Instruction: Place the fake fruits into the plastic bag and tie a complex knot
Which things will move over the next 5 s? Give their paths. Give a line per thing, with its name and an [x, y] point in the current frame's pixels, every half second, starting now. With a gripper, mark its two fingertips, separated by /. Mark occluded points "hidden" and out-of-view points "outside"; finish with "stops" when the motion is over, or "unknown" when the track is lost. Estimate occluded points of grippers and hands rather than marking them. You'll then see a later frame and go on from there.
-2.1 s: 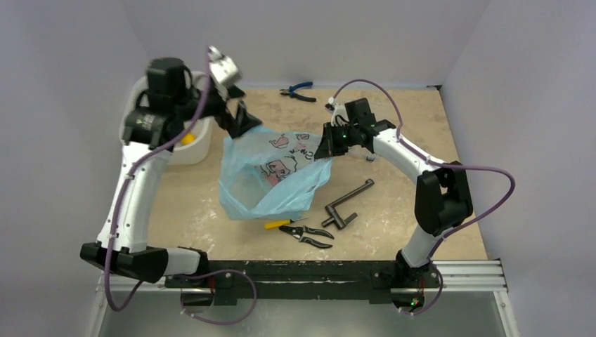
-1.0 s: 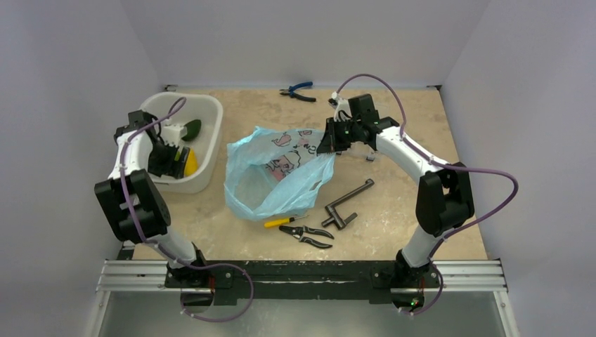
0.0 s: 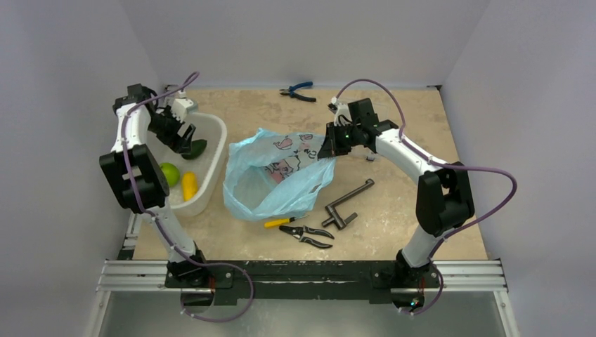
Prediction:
dark green fake avocado: [194, 149] [194, 148] [217, 143] [259, 138] hidden [276, 183] stops
yellow oblong fake fruit: [189, 185] [189, 185] [189, 183] [189, 183] hidden [189, 183] [189, 183] [189, 183] [188, 177] [183, 157] [261, 127]
robot's left gripper: [178, 138]/[192, 151] [189, 143]/[197, 157] [174, 129]/[182, 138] [270, 150]/[270, 169] [267, 170]/[271, 187] [275, 115]/[286, 147] [179, 143]/[199, 158] [179, 165]/[197, 173] [179, 178]/[199, 176] [184, 169]/[193, 167] [273, 114]/[278, 128]

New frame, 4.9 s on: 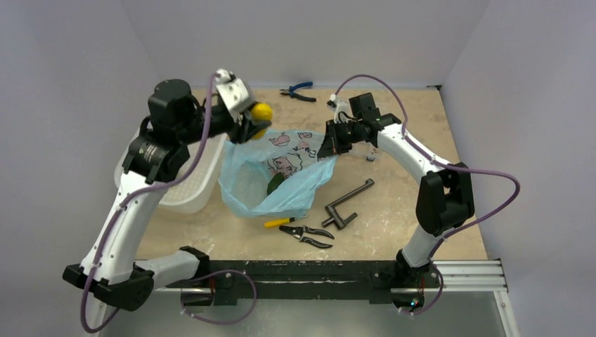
light blue plastic bag: [275, 172] [275, 172] [275, 174] [275, 174] [275, 174] [275, 174] [276, 175] [276, 175] [282, 166] [286, 169] [287, 171]
yellow oblong fake fruit: [260, 120] [268, 174] [267, 172] [267, 172] [267, 172] [267, 172] [267, 172] [267, 172] [269, 170] [277, 170] hidden
round light green fake fruit: hidden [165, 170] [165, 170] [165, 170] [166, 170] [174, 154] [200, 126] [287, 165] hidden hidden hidden
robot's left gripper: [262, 106]/[269, 119] [287, 159]/[290, 178] [259, 88]/[279, 117] [151, 150]/[180, 140] [153, 172]/[177, 159] [161, 166]/[175, 158] [200, 104]/[219, 112] [288, 155]/[289, 177] [288, 146]/[290, 176] [314, 153]/[315, 182] [318, 182]/[319, 184]
robot's right gripper: [318, 155]/[319, 155] [318, 155]/[319, 155] [318, 155]/[319, 155] [318, 155]/[319, 155] [318, 155]/[319, 155] [319, 156]/[319, 156] [318, 156]/[319, 156] [318, 153]/[318, 152] [326, 150]/[327, 149] stops

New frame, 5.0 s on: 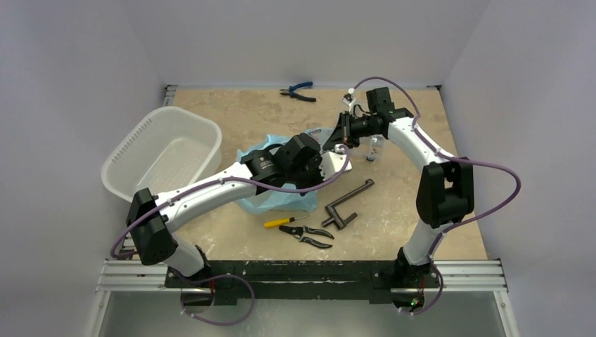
light blue plastic bag: [287, 171] [289, 168] [291, 165] [293, 163] [291, 158] [292, 154] [298, 151] [301, 162] [305, 162] [306, 169] [304, 170]
yellow oblong fake fruit: hidden [286, 164] hidden hidden hidden hidden hidden hidden hidden [292, 179] hidden
round light green fake fruit: hidden [295, 168] hidden hidden hidden hidden hidden hidden [306, 160] stops
robot's left gripper: [318, 180]/[319, 186] [327, 149]/[328, 150] [331, 141]/[332, 141] [337, 132]/[337, 133] [272, 84]/[292, 107] [242, 106]/[256, 121] [251, 120]/[252, 121] [237, 160]/[238, 161] [253, 88]/[266, 122] [314, 108]/[320, 141] [334, 124]/[334, 125]
robot's right gripper: [324, 148]/[324, 148] [330, 123]/[344, 122] [339, 146]/[354, 119] [311, 152]/[320, 131] [319, 144]/[319, 142] [320, 148]/[320, 147] [339, 115]/[340, 114] [341, 137]/[342, 137] [325, 120]/[326, 120] [318, 136]/[318, 135] [321, 141]/[322, 140]

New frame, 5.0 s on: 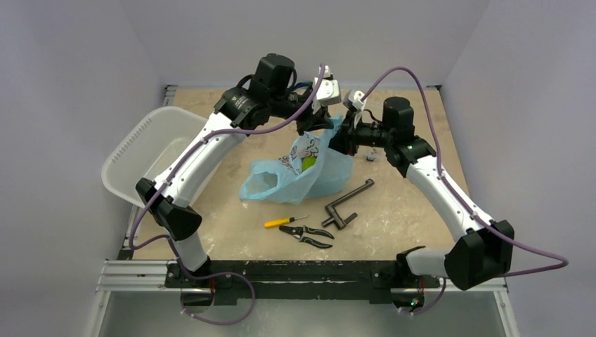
robot's left gripper: [335, 125]/[335, 126] [331, 110]/[331, 111] [336, 116]/[336, 116] [340, 118]/[340, 119] [344, 118]/[344, 119] [326, 99]/[331, 120] [292, 150]/[292, 153] [284, 170]/[284, 170] [290, 182]/[290, 183] [288, 182]/[287, 191] [279, 145]/[278, 182]
robot's right gripper: [321, 142]/[322, 140] [329, 158]/[346, 132] [318, 138]/[335, 113] [311, 144]/[326, 115] [302, 139]/[306, 133] [303, 152]/[303, 151] [307, 151]/[307, 151] [309, 158]/[315, 149] [304, 145]/[311, 141] [306, 144]/[307, 144] [310, 146]/[311, 146]

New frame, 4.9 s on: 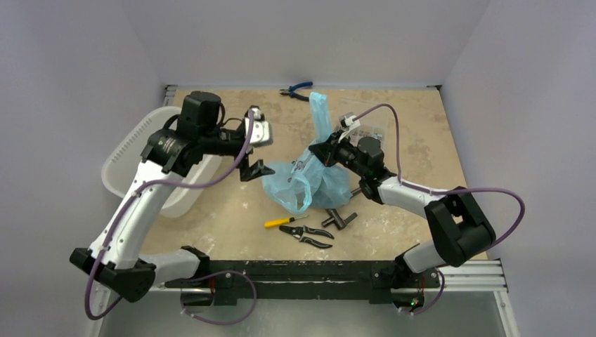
light blue plastic bag: [311, 174] [313, 174] [315, 174] [313, 174] [310, 174] [309, 174] [306, 171] [300, 169] stops
robot's left gripper: [273, 137]/[276, 171] [308, 182]/[292, 215] [319, 183]/[304, 214] [304, 185]/[303, 186] [278, 174]/[278, 176] [283, 164]/[283, 165] [289, 151]/[289, 152] [295, 143]/[296, 144] [287, 132]/[291, 142] [258, 154]/[262, 174] [276, 159]/[276, 160]
robot's right gripper: [310, 146]/[311, 146] [310, 149]/[311, 149] [310, 149]/[311, 148] [314, 152]/[314, 152] [311, 146]/[312, 146] [314, 147]/[332, 130] [297, 163]/[308, 134] [263, 171]/[271, 149] [274, 170]/[274, 170] [278, 172]/[278, 170] [270, 174]/[273, 161]

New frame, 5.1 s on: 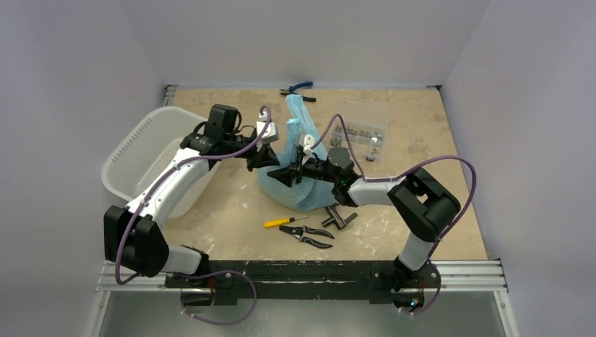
robot's left gripper: [281, 162]/[281, 163] [280, 152]/[282, 163] [269, 139]/[276, 166] [288, 151]/[290, 160] [281, 156]/[281, 157] [278, 159]/[278, 160] [277, 159]/[278, 159] [277, 161]/[277, 161] [278, 163]/[278, 164] [281, 166]/[281, 167] [276, 150]/[275, 166]
robot's right gripper: [267, 173]/[271, 161] [266, 174]/[267, 169] [268, 173]/[269, 172] [269, 172]/[269, 171] [275, 174]/[282, 152] [288, 144]/[304, 124] [284, 149]/[295, 134] [292, 150]/[292, 149] [289, 159]/[290, 153] [287, 166]/[289, 149] [286, 155]/[287, 154]

